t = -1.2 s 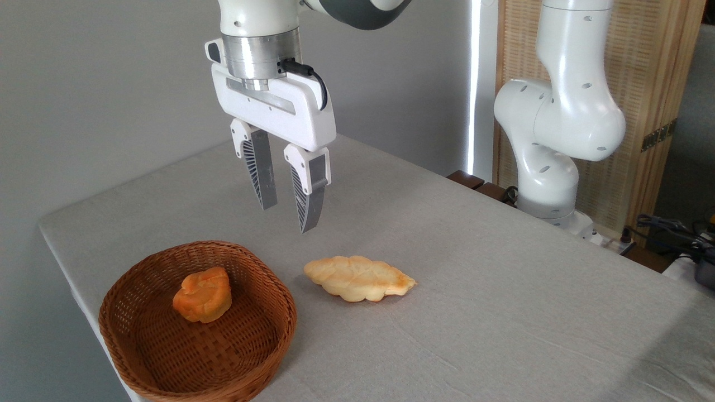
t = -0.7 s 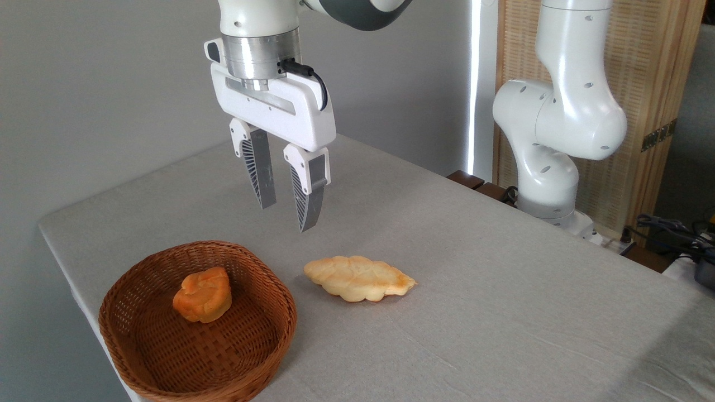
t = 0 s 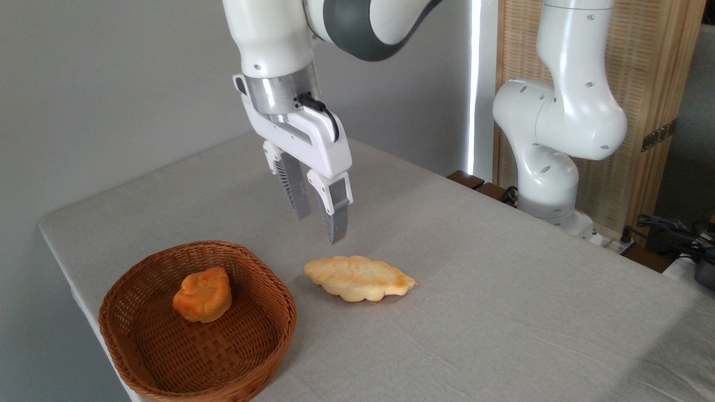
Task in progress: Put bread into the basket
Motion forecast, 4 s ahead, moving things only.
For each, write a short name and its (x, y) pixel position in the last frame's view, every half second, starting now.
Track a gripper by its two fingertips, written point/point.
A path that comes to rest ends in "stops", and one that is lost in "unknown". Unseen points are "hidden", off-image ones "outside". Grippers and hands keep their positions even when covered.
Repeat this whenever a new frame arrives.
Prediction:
long pale croissant bread: (359, 278) (359, 278) (359, 278) (359, 278) (358, 275) (344, 268) (272, 247) (204, 271) (209, 314)
robot gripper: (304, 217)/(337, 242) (343, 243)/(347, 269) (357, 260)/(351, 293) (358, 266)/(352, 298) (357, 270)/(351, 290) (342, 267)/(339, 277) (273, 246)/(275, 256) (199, 251)/(212, 275) (191, 248)/(212, 289)

